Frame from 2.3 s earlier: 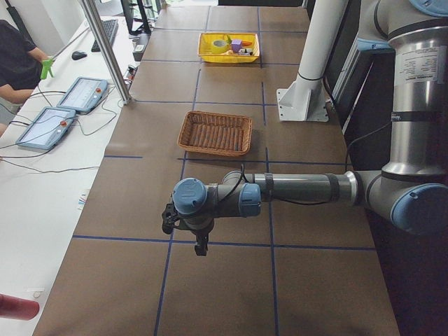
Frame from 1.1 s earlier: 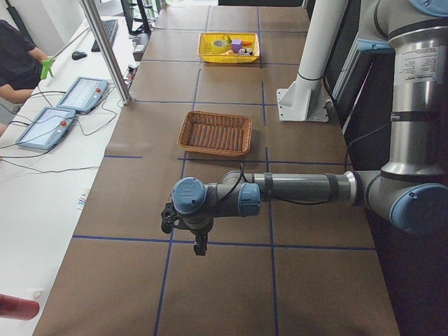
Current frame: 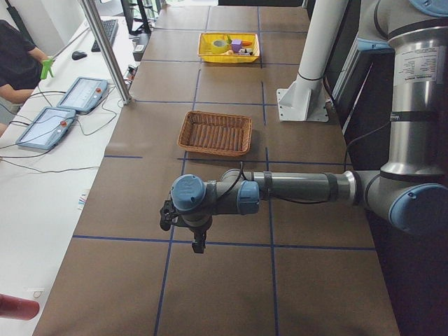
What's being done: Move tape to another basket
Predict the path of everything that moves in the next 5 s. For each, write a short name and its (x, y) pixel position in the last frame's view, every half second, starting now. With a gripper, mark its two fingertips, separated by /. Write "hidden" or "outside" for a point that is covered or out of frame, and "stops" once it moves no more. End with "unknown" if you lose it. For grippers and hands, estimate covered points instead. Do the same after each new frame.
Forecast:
yellow tape roll: (219, 47) (219, 47) (219, 47) (219, 47) (219, 47) (219, 47) (219, 47) (219, 46) (218, 43) (217, 40) (216, 38)
robot's left gripper: (203, 246)/(207, 220) (202, 244)/(206, 219) (202, 244)/(206, 218) (202, 244)/(206, 218) (202, 243)/(206, 217) (202, 243)/(206, 217) (203, 243)/(207, 218) (203, 244)/(207, 218) (204, 241)/(207, 215) (203, 238)/(207, 213) (201, 234)/(206, 209)
robot's right gripper: outside (213, 0)/outside (211, 14)/(212, 10) (215, 28)/(214, 22) (218, 36)/(217, 30) (217, 44)/(217, 38) (219, 47)/(219, 41) (222, 46)/(221, 40) (222, 47)/(221, 43) (221, 45)/(221, 44) (216, 36)/(216, 35)

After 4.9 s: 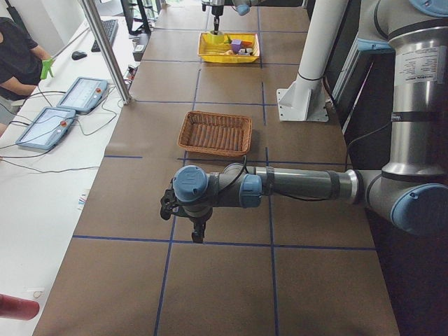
yellow tape roll: (216, 38) (214, 42) (213, 47) (219, 50) (228, 53) (241, 51) (248, 51) (254, 51) (259, 51) stops
robot's left gripper: (202, 235)/(206, 210) (196, 221)/(202, 197) (199, 183)/(201, 162) (208, 146)/(206, 125) (222, 111)/(217, 91) (240, 74)/(232, 55) (248, 61)/(241, 42) (253, 56)/(245, 38) (255, 54)/(248, 36) stops
robot's right gripper: (216, 36)/(216, 35) (211, 39)/(212, 38) (213, 50)/(214, 50) (220, 59)/(221, 60) (231, 60)/(232, 62) (241, 61)/(241, 63) (249, 60)/(249, 62) (255, 60)/(255, 63) (258, 61)/(259, 63) (261, 62)/(262, 65) (261, 62)/(262, 65)

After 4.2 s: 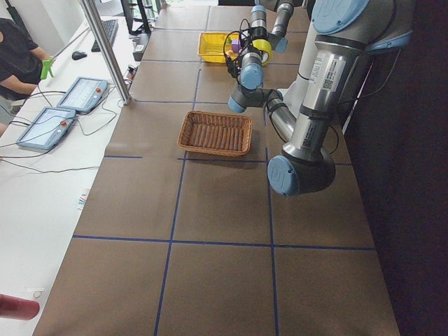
yellow tape roll: (260, 51) (260, 51) (259, 52) (258, 52) (259, 52) (249, 61) (236, 74) (225, 94) (221, 114) (219, 123) (217, 128)
robot's left gripper: (255, 54)/(248, 36) (257, 54)/(249, 35) (257, 54)/(250, 36) (256, 49)/(252, 40) (255, 46)/(253, 43) (245, 51)/(243, 47) (232, 69)/(230, 65) (225, 88)/(225, 84) (222, 108)/(222, 105) (221, 121)/(222, 118) (218, 129)/(220, 125)
robot's right gripper: (260, 61)/(261, 64) (262, 62)/(262, 65) (261, 62)/(261, 65) (260, 60)/(260, 66) (259, 54)/(260, 67) (254, 52)/(255, 65) (233, 46)/(234, 57) (213, 45)/(214, 49) (204, 43)/(203, 39) (207, 38)/(204, 31) (209, 28)/(205, 22)

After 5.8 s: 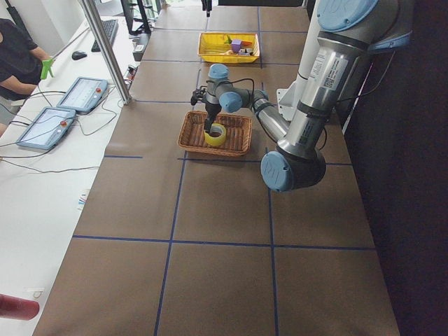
robot's left gripper: (207, 134)/(213, 122) (198, 151)/(206, 137) (196, 180)/(203, 161) (199, 214)/(206, 192) (201, 240)/(207, 215) (198, 246)/(203, 220) (195, 245)/(199, 219) (197, 247)/(201, 221) stops
robot's right gripper: (210, 18)/(206, 12) (217, 12)/(213, 8) (228, 8)/(226, 4) (227, 6)/(226, 2) stops

